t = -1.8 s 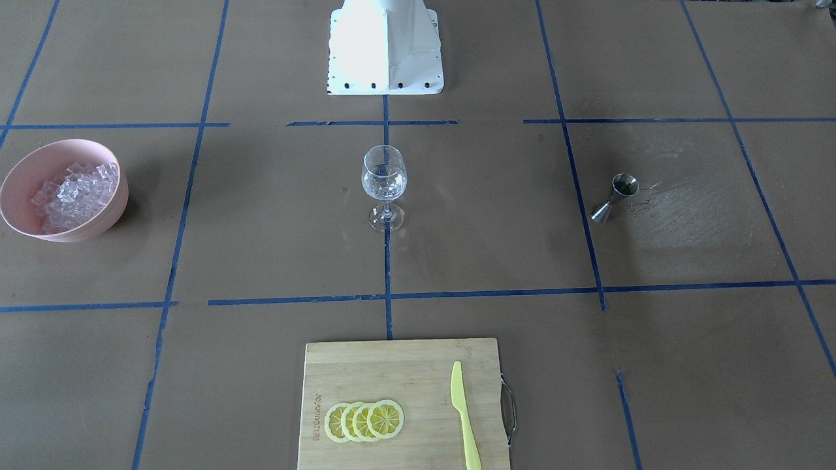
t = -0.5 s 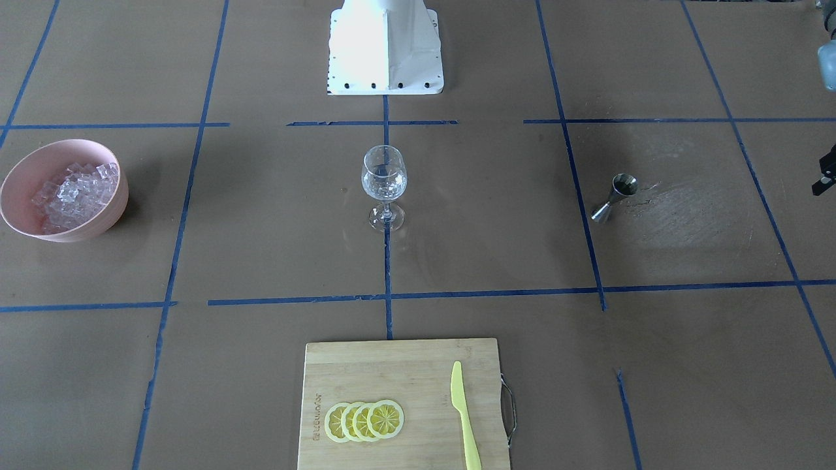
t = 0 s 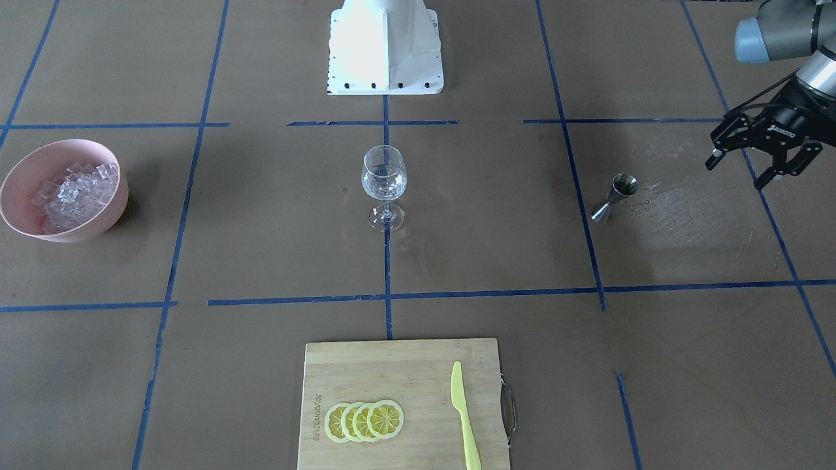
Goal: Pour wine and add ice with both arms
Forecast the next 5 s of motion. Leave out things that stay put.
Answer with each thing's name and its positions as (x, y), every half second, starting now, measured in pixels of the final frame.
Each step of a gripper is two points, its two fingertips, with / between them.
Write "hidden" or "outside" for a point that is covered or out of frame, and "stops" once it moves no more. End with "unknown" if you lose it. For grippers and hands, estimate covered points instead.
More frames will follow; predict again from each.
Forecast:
robot's left gripper: (759, 188)/(713, 170) (691, 159)/(653, 139) (669, 155)/(631, 135) (638, 162)/(599, 146) (632, 176)/(591, 165) (627, 185)/(585, 178) (627, 190)/(584, 185) (625, 194)/(583, 190) (633, 201)/(590, 198) (631, 209)/(591, 206) (634, 213)/(596, 211)

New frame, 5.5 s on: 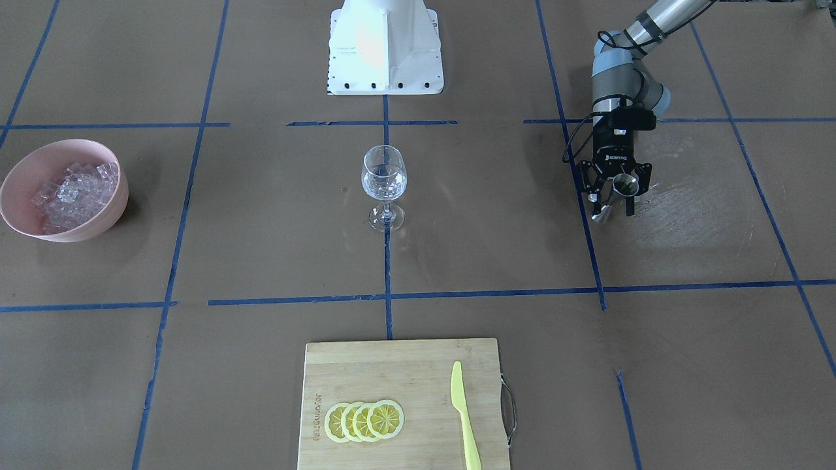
steel jigger: (615, 197) (601, 191) (587, 184) (572, 178) (543, 165) (514, 153) (485, 143) (457, 141) (429, 138) (419, 140) (422, 144)
robot's left gripper: (631, 215)/(597, 213) (618, 218)/(605, 217) (603, 213)/(592, 212) (570, 200)/(560, 197) (527, 182)/(515, 179) (506, 171)/(493, 168) (487, 168)/(475, 167) (445, 161)/(435, 158) (418, 157)/(410, 154) (426, 161)/(418, 158) (428, 165)/(422, 162)

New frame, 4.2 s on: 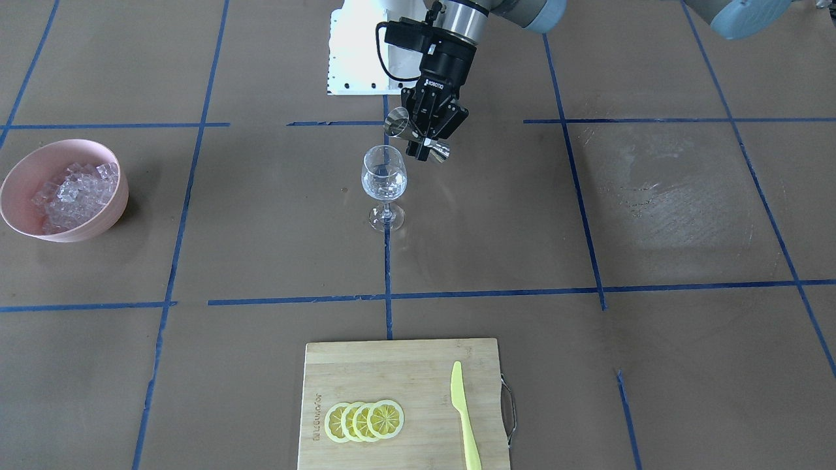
steel jigger: (417, 137) (420, 142) (424, 147) (424, 151) (422, 156) (421, 158) (438, 161) (470, 168) (502, 174) (555, 182) (612, 191)
robot's left gripper: (419, 158)/(412, 154) (428, 164)/(421, 160) (427, 167)/(422, 164) (431, 178)/(428, 177) (426, 179)/(426, 178) (423, 179)/(426, 177) (423, 178)/(426, 177) (446, 180)/(445, 179) (498, 192)/(492, 191) (570, 198)/(560, 196) (624, 206)/(612, 203)

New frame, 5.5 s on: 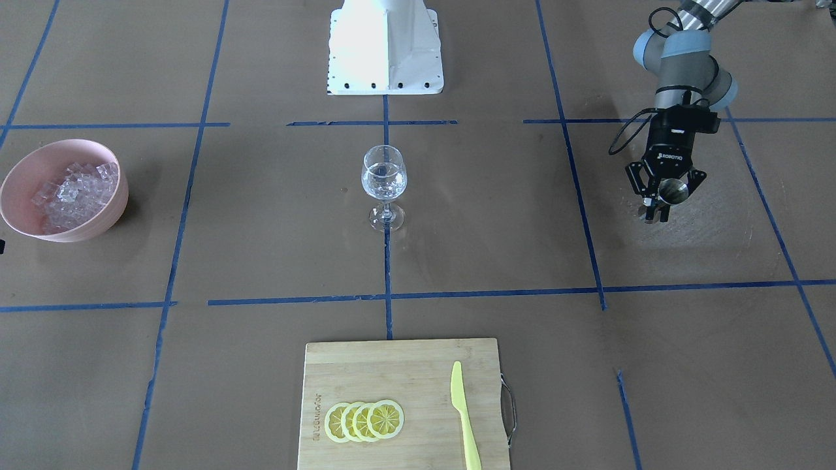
steel jigger: (664, 198) (662, 193) (660, 187) (658, 181) (654, 174) (651, 168) stops
robot's left gripper: (660, 222)/(648, 220) (674, 217)/(663, 216) (658, 207)/(648, 205) (654, 200)/(644, 199) (658, 194)/(648, 193) (650, 189)/(640, 188) (646, 187)/(636, 186) (648, 187)/(631, 185) (659, 182)/(622, 177) (668, 166)/(625, 156) (667, 156)/(625, 142)

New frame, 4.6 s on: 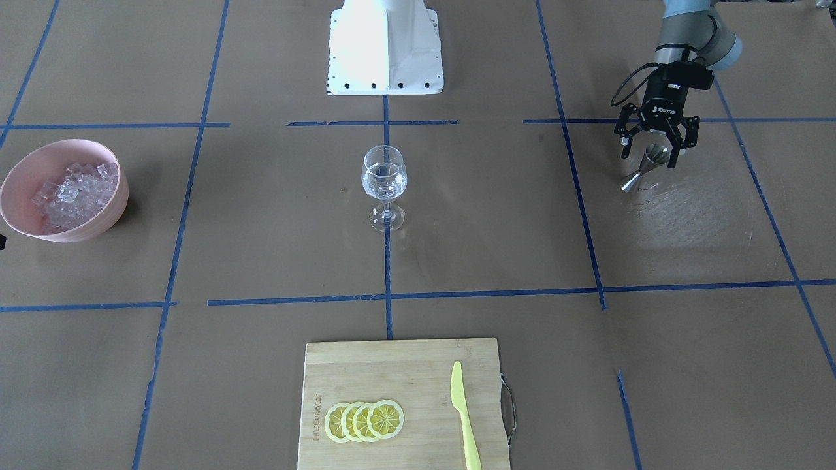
clear ice cube: (68, 191) (68, 191) (68, 191) (68, 191) (68, 191) (68, 191) (68, 191) (68, 191) (93, 184) (162, 167) (233, 153)
robot's left gripper: (664, 163)/(621, 152) (672, 153)/(631, 139) (725, 157)/(680, 144) (767, 179)/(718, 164) (803, 200)/(752, 183) (810, 199)/(762, 185) stops
robot's right gripper: (12, 240)/outside (11, 239)/outside (12, 235)/outside (36, 194)/outside (80, 180)/(29, 185) (98, 180)/(47, 184) (99, 187)/(56, 189) (89, 192)/(76, 193) (91, 187)/(77, 188) (141, 169)/(127, 171) (300, 142)/(289, 143)

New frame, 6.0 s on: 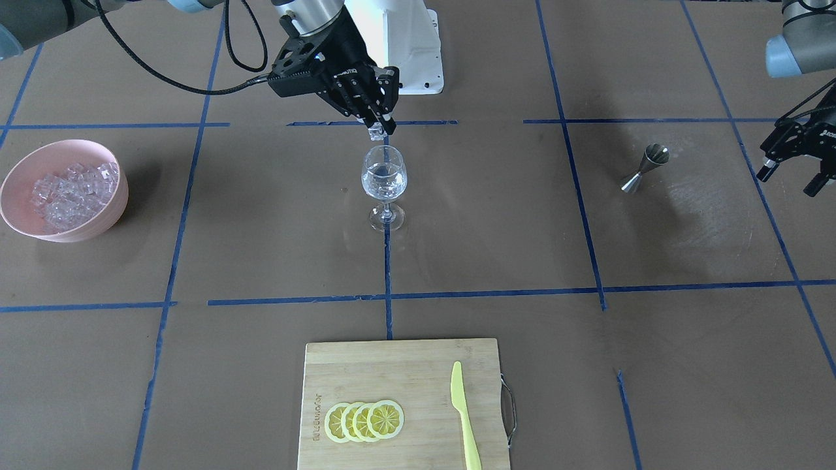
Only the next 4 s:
clear ice cube: (378, 131) (382, 167) (384, 180) stops
robot's left gripper: (807, 194)/(763, 180) (807, 194)/(763, 180) (808, 194)/(763, 180) (808, 194)/(763, 180) (804, 197)/(759, 183) outside/(805, 202) outside outside/(823, 163) outside/(818, 156)
robot's right gripper: (395, 132)/(383, 133) (402, 143)/(388, 144) (403, 138)/(363, 141) (296, 157)/(252, 156) (99, 190)/(47, 193) outside outside outside outside

